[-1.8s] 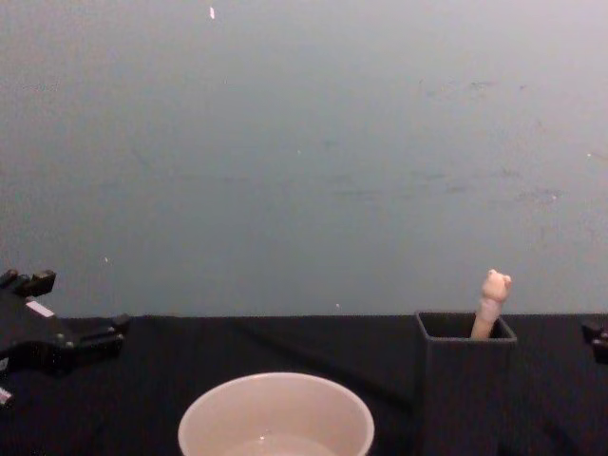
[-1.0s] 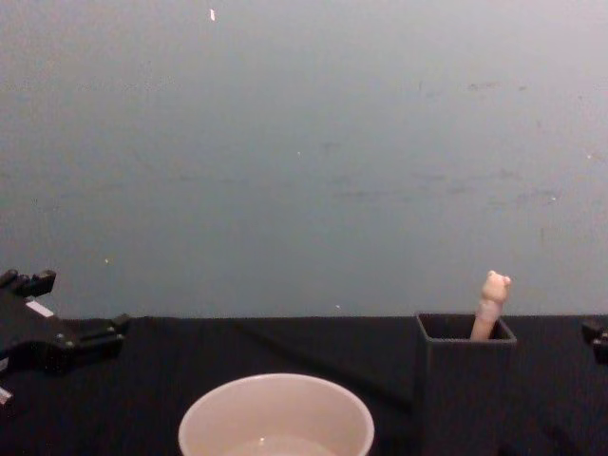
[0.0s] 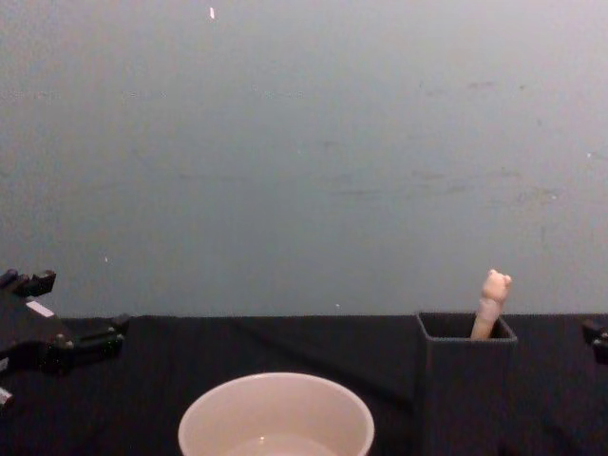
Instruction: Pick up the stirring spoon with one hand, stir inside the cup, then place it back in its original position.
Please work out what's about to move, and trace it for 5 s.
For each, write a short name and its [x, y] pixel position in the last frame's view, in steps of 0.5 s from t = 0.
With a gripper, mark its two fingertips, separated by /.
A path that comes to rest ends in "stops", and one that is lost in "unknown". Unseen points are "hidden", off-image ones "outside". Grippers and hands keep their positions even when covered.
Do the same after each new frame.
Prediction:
spoon with bear-shaped handle: [470, 368] [470, 368] [470, 368] [470, 368] [470, 368] [470, 368] [470, 368] [471, 326] [471, 284] [465, 230] [414, 206]
robot's right gripper: [594, 330]/outside [577, 320]/outside [521, 306]/[582, 291] [458, 297]/[517, 285] [442, 301]/[500, 288] [446, 299]/[496, 288] [462, 296]/[484, 291] [465, 291]/[478, 288] [463, 235]/[475, 231] [471, 138]/[483, 133] [419, 106]/[430, 102]

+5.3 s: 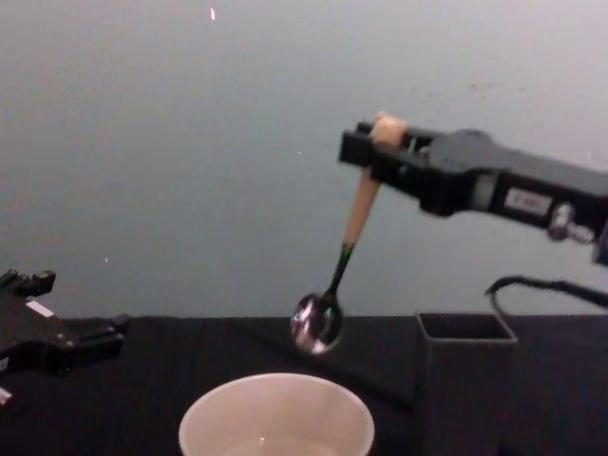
spoon with bear-shaped handle: [351, 235] [306, 347] [287, 381] [308, 378] [326, 405] [292, 409] [285, 382] [305, 378] [287, 388] [269, 397] [296, 377]
robot's right gripper: [349, 145]/[360, 139] [291, 266]/[301, 253] [267, 308]/[277, 293] [287, 307]/[298, 293] [319, 324]/[328, 309] [265, 334]/[276, 318] [269, 305]/[281, 293] [302, 305]/[313, 292] [299, 328]/[309, 313] [250, 320]/[263, 307] [275, 300]/[287, 288]

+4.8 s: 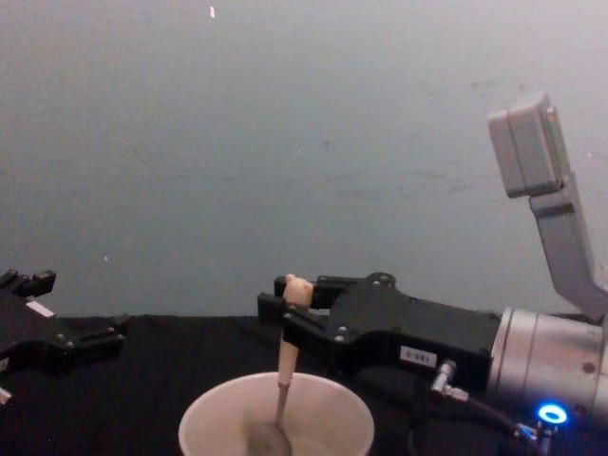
spoon with bear-shaped handle: [285, 378] [317, 375] [298, 388] [259, 405] [281, 383] [305, 375] [331, 384] [290, 410] [263, 378] [285, 321] [307, 263]
robot's right gripper: [268, 304]/[280, 292] [299, 301]/[310, 289] [291, 325]/[303, 310] [237, 327]/[250, 313] [272, 302]/[284, 290] [280, 297]/[293, 286] [317, 305]/[328, 293] [267, 337]/[279, 323] [247, 303]/[260, 292] [271, 294]/[284, 283] [287, 225]/[300, 215]

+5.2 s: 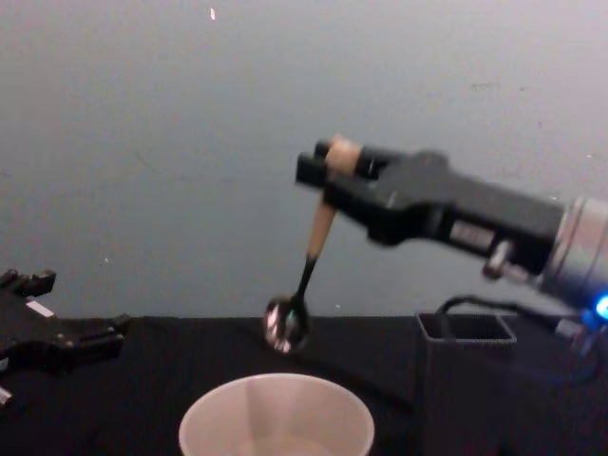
spoon with bear-shaped handle: [314, 244] [434, 154] [486, 219] [473, 276] [462, 326] [461, 349] [460, 367] [459, 368] [472, 370] stops
robot's right gripper: [308, 164]/[321, 155] [436, 72]/[449, 65] [482, 143]/[495, 136] [461, 208]/[474, 201] [453, 249]/[466, 243] [451, 272]/[464, 267] [451, 291]/[464, 287] [446, 292]/[466, 285] [429, 296]/[478, 279] [425, 278]/[484, 258] [534, 201]/[606, 192]

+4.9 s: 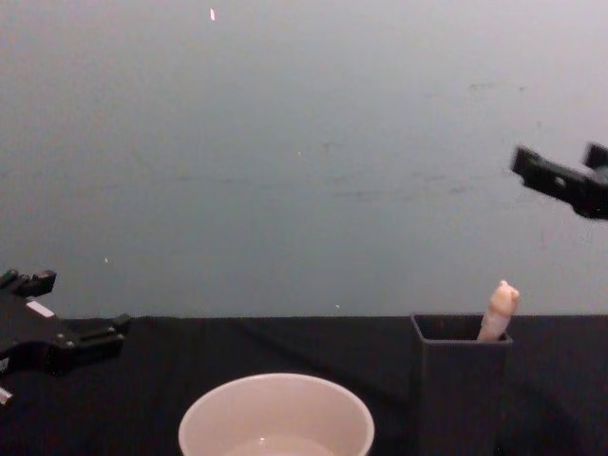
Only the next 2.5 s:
robot's right gripper: [523, 164]/[595, 158] [519, 361]/[588, 341] [516, 380]/[585, 358] stops

